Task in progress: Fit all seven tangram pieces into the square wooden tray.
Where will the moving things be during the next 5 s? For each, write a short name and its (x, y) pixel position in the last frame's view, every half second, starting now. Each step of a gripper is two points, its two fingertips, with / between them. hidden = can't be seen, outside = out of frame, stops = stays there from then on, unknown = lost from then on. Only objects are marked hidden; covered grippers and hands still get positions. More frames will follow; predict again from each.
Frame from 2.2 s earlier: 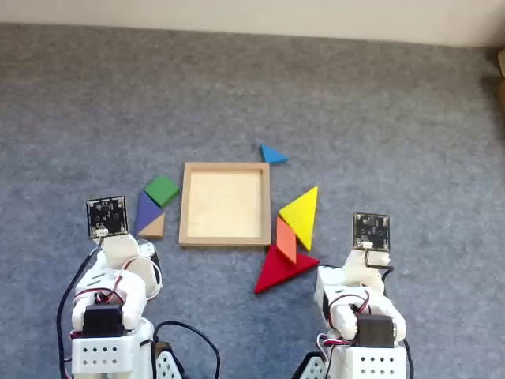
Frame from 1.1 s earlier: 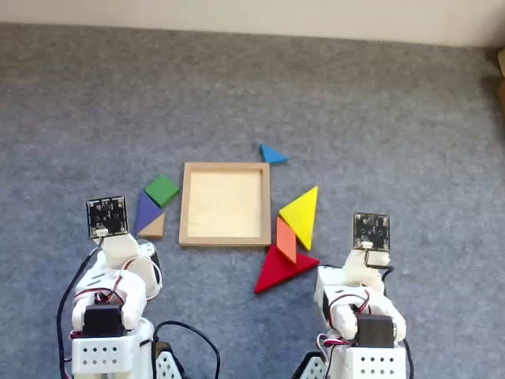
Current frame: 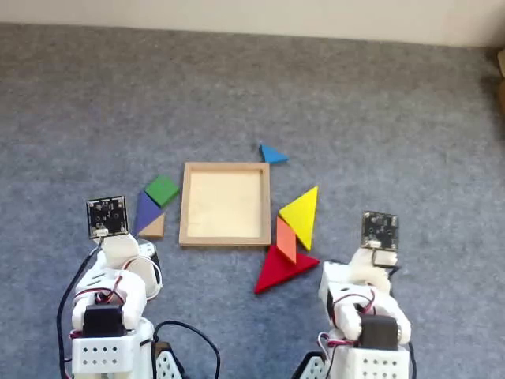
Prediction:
yellow large triangle: (301, 216) (301, 216) (301, 216) (301, 216) (301, 216) (301, 216) (302, 216) (304, 216) (306, 210) (291, 205) (262, 202)
right gripper: (352, 269)/(358, 270) (361, 225)/(367, 226) (334, 199)/(342, 200) (309, 199)/(324, 200) (298, 204)/(321, 205) (287, 209)/(318, 210) (284, 211)/(318, 211) (286, 210)/(319, 211) (288, 204)/(319, 204) (273, 200)/(304, 198) (245, 197)/(275, 196)

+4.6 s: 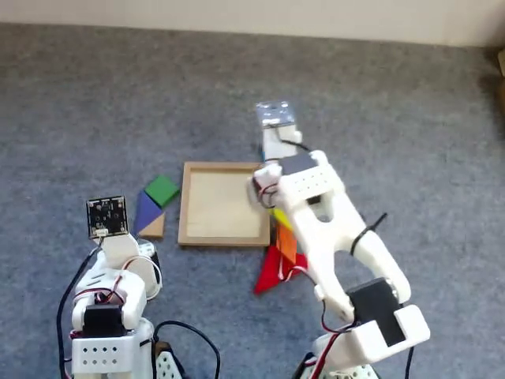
yellow large triangle: (287, 204) (256, 202) (256, 203) (256, 204) (254, 201) (253, 199) (252, 201) stops
right gripper: (270, 199)/(300, 197) (239, 197)/(269, 196) (239, 197)/(269, 196) (239, 198)/(269, 197) (237, 196)/(267, 194) (236, 195)/(266, 192) (235, 197)/(265, 194) (231, 200)/(263, 197) (233, 202)/(266, 198) (244, 203)/(276, 198) (262, 211)/(293, 208)

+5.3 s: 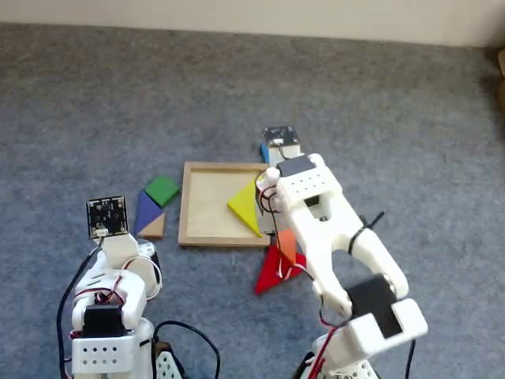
orange parallelogram: (286, 239) (288, 239) (285, 235) (284, 229) (283, 220) (271, 210) (249, 197) (238, 190) (238, 198) (238, 197) hidden
right gripper: (270, 227)/(300, 223) (273, 238)/(299, 233) (273, 236)/(295, 231) (274, 230)/(293, 225) (273, 220)/(292, 216) (262, 209)/(281, 206) (241, 193)/(259, 197) (233, 181)/(246, 195) (233, 190)/(246, 203) (233, 190)/(247, 202) (233, 195)/(249, 204)

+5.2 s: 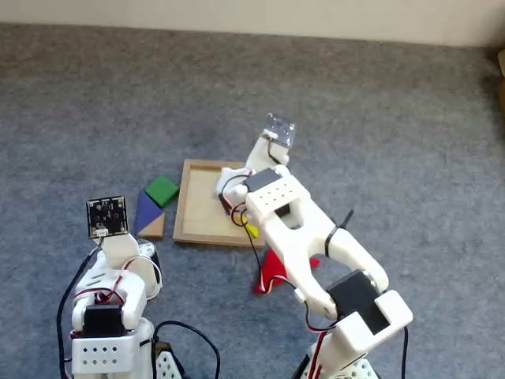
right gripper: (233, 197)/(250, 205) (231, 197)/(248, 206) (234, 187)/(249, 197) (234, 177)/(249, 188) (234, 175)/(249, 186) (234, 178)/(249, 189) (234, 179)/(249, 190) (234, 179)/(249, 191) (232, 179)/(247, 191) (229, 176)/(246, 189) (233, 177)/(250, 190)

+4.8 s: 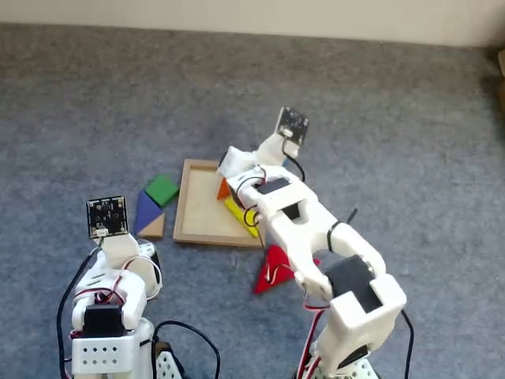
orange parallelogram: (234, 185) (230, 180) (230, 180) (231, 179) (233, 176) (235, 177) (235, 177) (235, 177) (235, 177) (233, 175) (230, 173)
right gripper: (227, 175)/(246, 189) (241, 178)/(256, 190) (240, 178)/(254, 188) (238, 176)/(252, 187) (244, 177)/(258, 187) (259, 173)/(273, 183) (274, 184)/(290, 194) (280, 214)/(300, 226) (267, 231)/(293, 249) (261, 243)/(291, 264) (262, 244)/(294, 268)

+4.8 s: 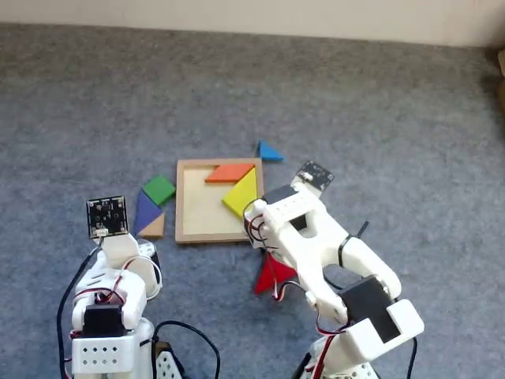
red large triangle: (282, 267) (282, 267) (284, 265) (293, 263) (297, 262) (297, 262) (299, 261) (304, 257) (300, 253) (302, 253) (304, 253)
right gripper: (262, 244)/(294, 268) (263, 245)/(294, 269) (272, 248)/(297, 269) (281, 246)/(305, 267) (284, 243)/(308, 264) (283, 245)/(309, 266) (286, 247)/(312, 268) (290, 242)/(316, 261) (286, 240)/(312, 258) (287, 240)/(315, 258) (289, 239)/(317, 259)

